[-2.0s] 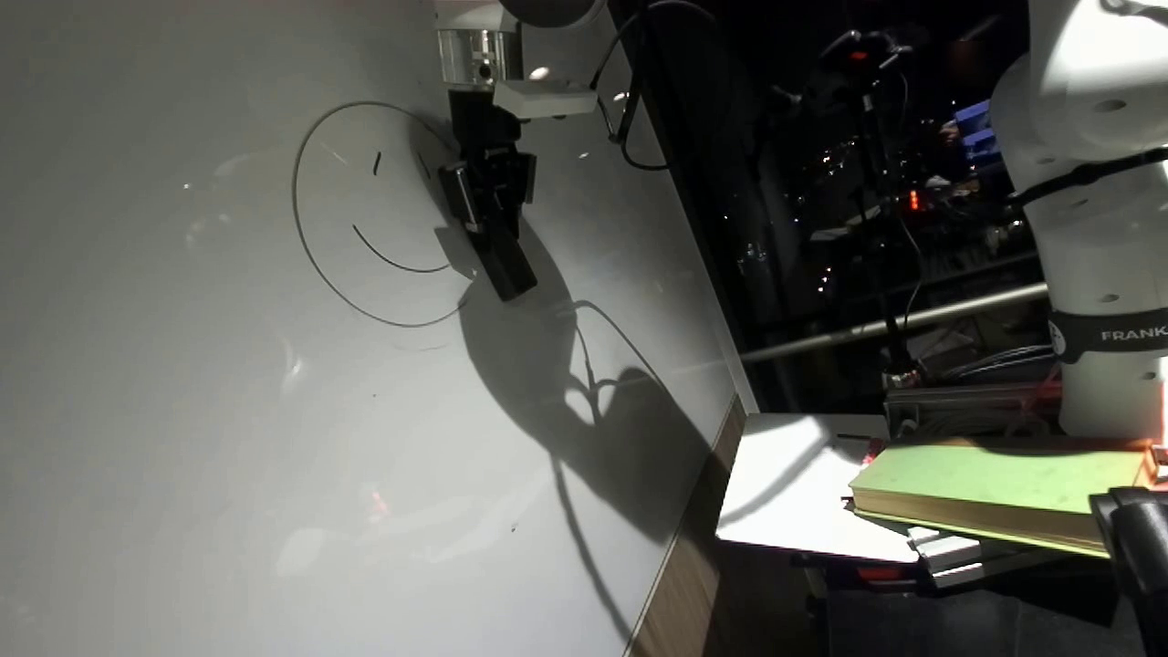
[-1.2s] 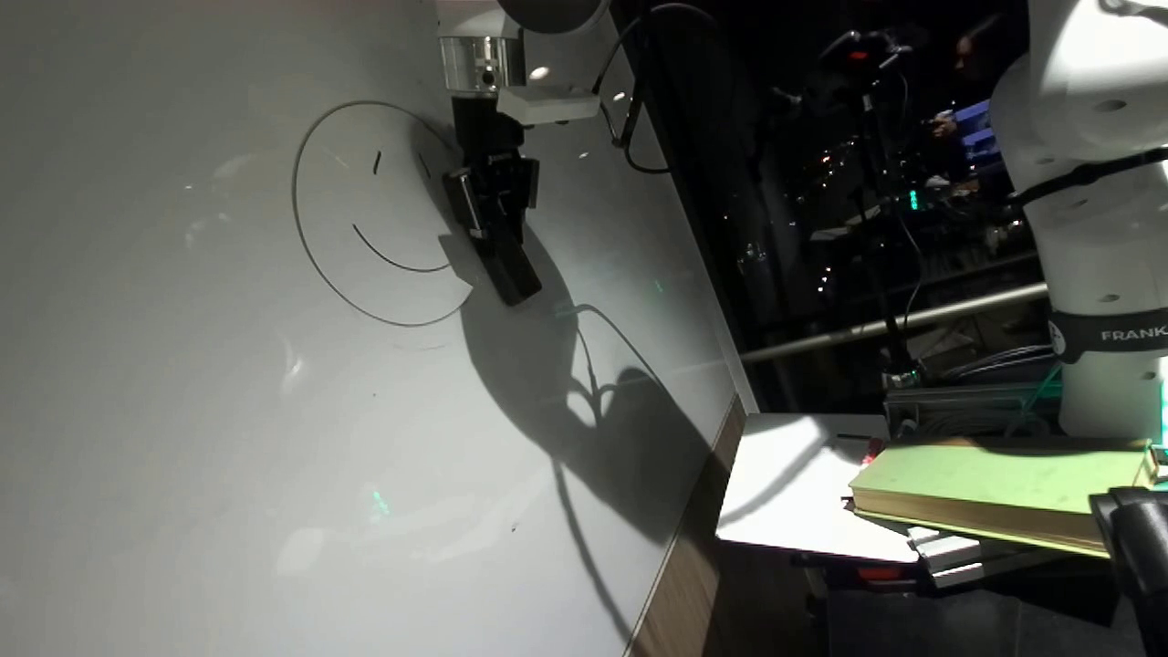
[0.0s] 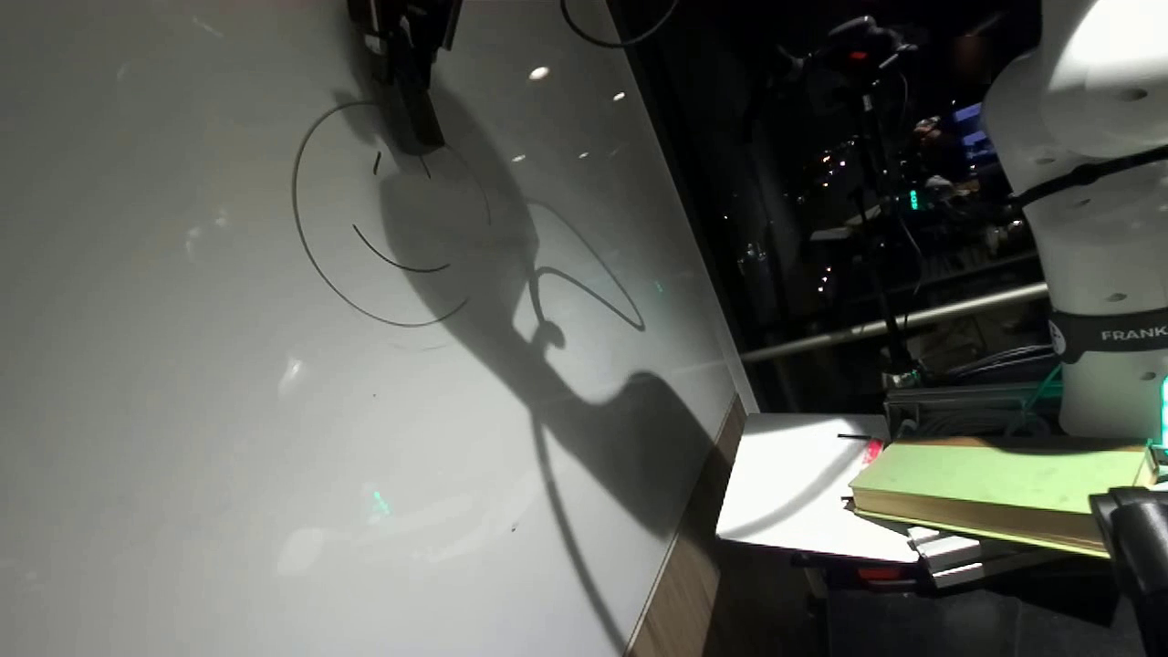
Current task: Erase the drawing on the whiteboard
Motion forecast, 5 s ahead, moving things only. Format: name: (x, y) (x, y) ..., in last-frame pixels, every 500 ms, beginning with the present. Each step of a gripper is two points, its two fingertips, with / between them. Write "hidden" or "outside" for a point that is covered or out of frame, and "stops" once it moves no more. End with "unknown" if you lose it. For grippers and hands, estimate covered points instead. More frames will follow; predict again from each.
black whiteboard eraser: (407, 108) (413, 145) (445, 153) (469, 168) (468, 196) (475, 213) (489, 225) (506, 234) (500, 241) (446, 284) (398, 301)
gripper: (419, 87)/(387, 82) (424, 131)/(393, 130) (459, 141)/(431, 143) (486, 158)/(459, 158) (484, 186)/(456, 187) (490, 202)/(463, 203) (506, 217)/(480, 220) (524, 224)/(500, 228) (515, 231)/(490, 236) (460, 269)/(429, 277) (414, 282)/(377, 292)

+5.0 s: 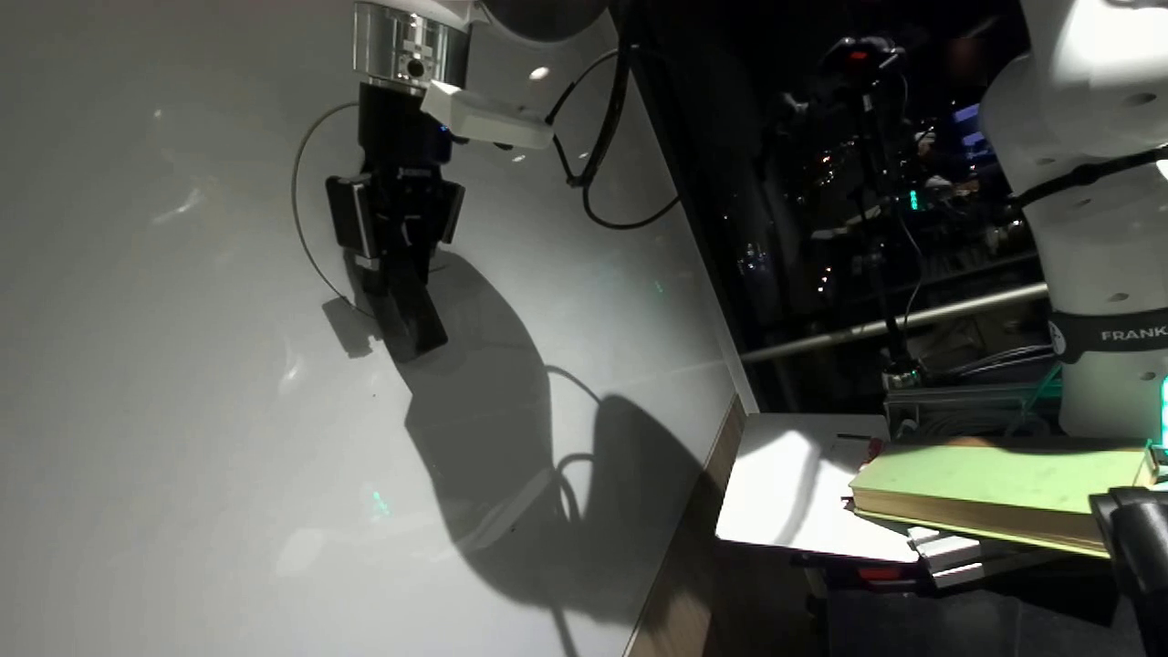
black whiteboard eraser: (398, 301) (348, 265) (334, 232) (334, 220) (331, 226) (320, 239) (325, 257) (379, 280) (437, 283) (480, 259) (472, 215)
gripper: (414, 282)/(377, 292) (356, 237)/(311, 242) (351, 215)/(305, 220) (350, 206)/(304, 210) (346, 207)/(299, 214) (323, 220)/(273, 231) (333, 230)/(286, 243) (388, 259)/(351, 277) (442, 259)/(412, 278) (501, 249)/(476, 266) (480, 180)/(451, 185)

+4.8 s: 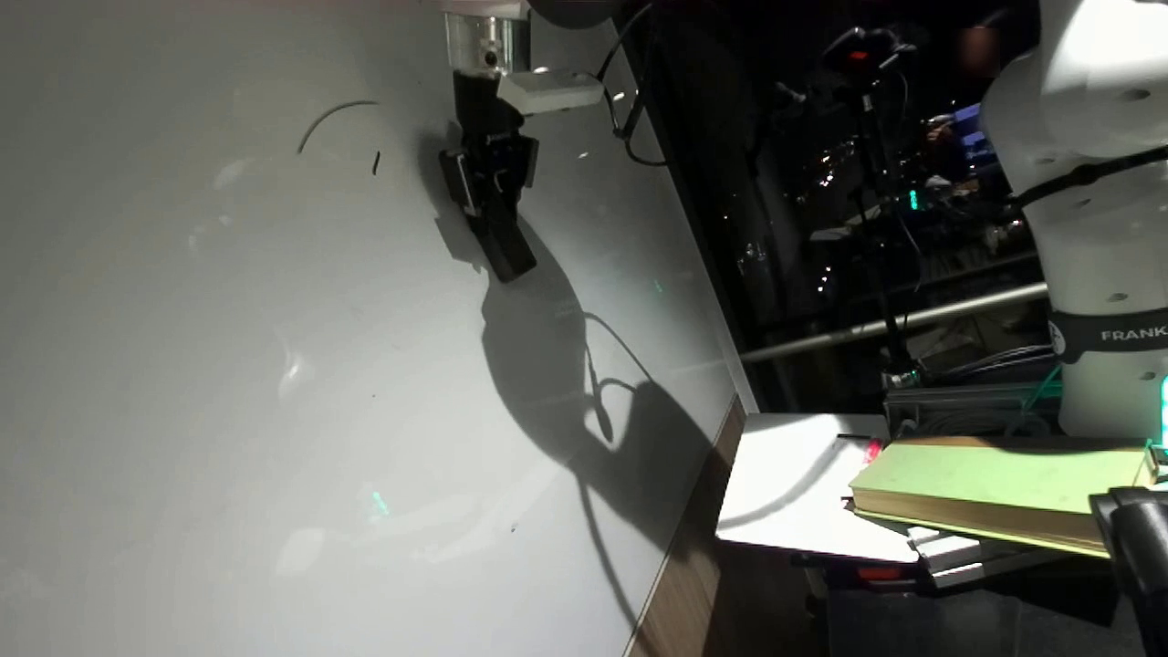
black whiteboard eraser: (496, 235) (434, 184) (372, 133) (294, 119) (225, 114) (223, 119) (282, 118) (363, 121) (454, 171) (552, 259) (645, 345)
gripper: (506, 221)/(480, 232) (436, 123)/(401, 119) (391, 121)/(351, 116) (336, 115)/(288, 108) (233, 86)/(163, 70) (242, 105)/(176, 93) (300, 102)/(245, 92) (382, 106)/(340, 103) (447, 125)/(414, 126) (523, 217)/(499, 225) (672, 343)/(664, 362)

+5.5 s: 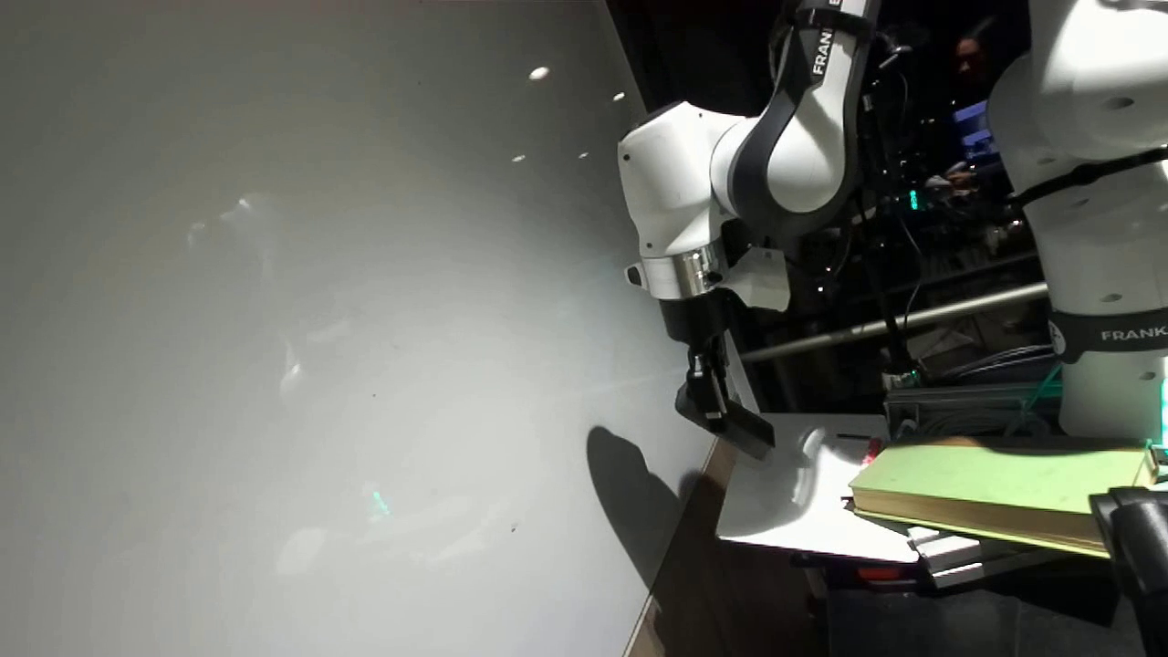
black whiteboard eraser: (725, 422) (759, 442) (755, 443) (738, 442) (729, 446) (733, 443) (725, 418) (721, 417) (731, 429) (740, 440) (749, 451)
gripper: (719, 405)/(718, 429) (754, 427)/(755, 452) (749, 430)/(749, 455) (736, 434)/(733, 462) (733, 438)/(728, 462) (736, 429)/(731, 453) (734, 398)/(732, 419) (721, 396)/(718, 416) (741, 420)/(741, 442) (751, 432)/(753, 455) (751, 432)/(754, 454)

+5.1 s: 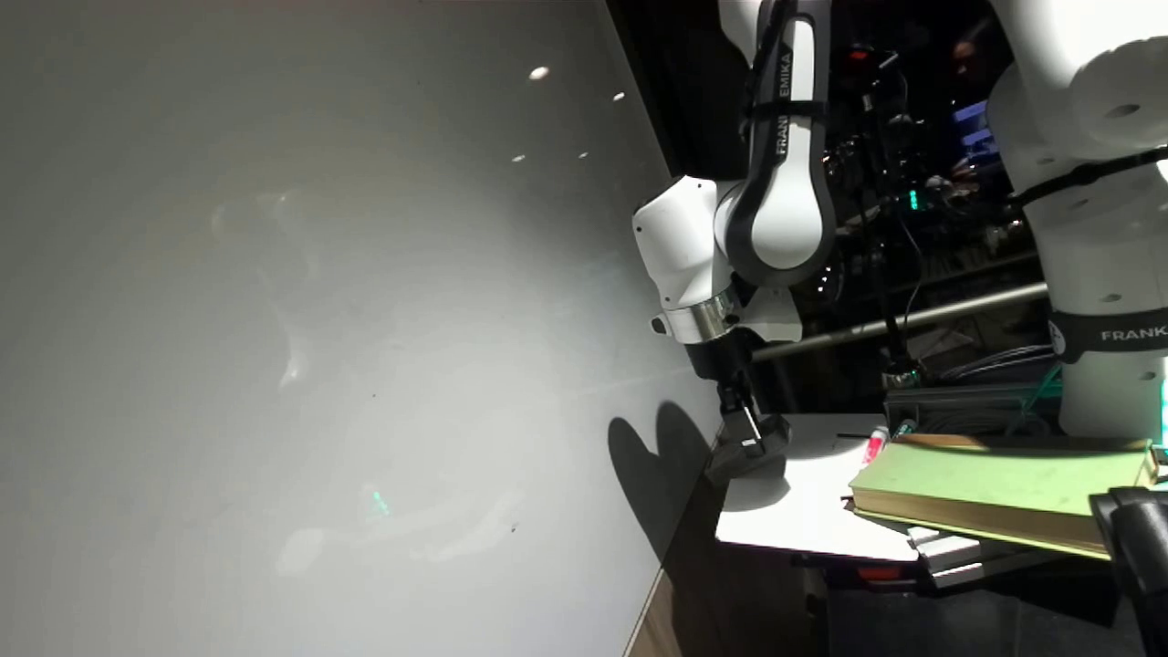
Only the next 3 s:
black whiteboard eraser: (750, 453) (762, 456) (774, 460) stops
gripper: (751, 432)/(754, 454) (762, 422)/(767, 451) (771, 411)/(780, 450) (755, 402)/(763, 438) (742, 348)/(757, 377) stops

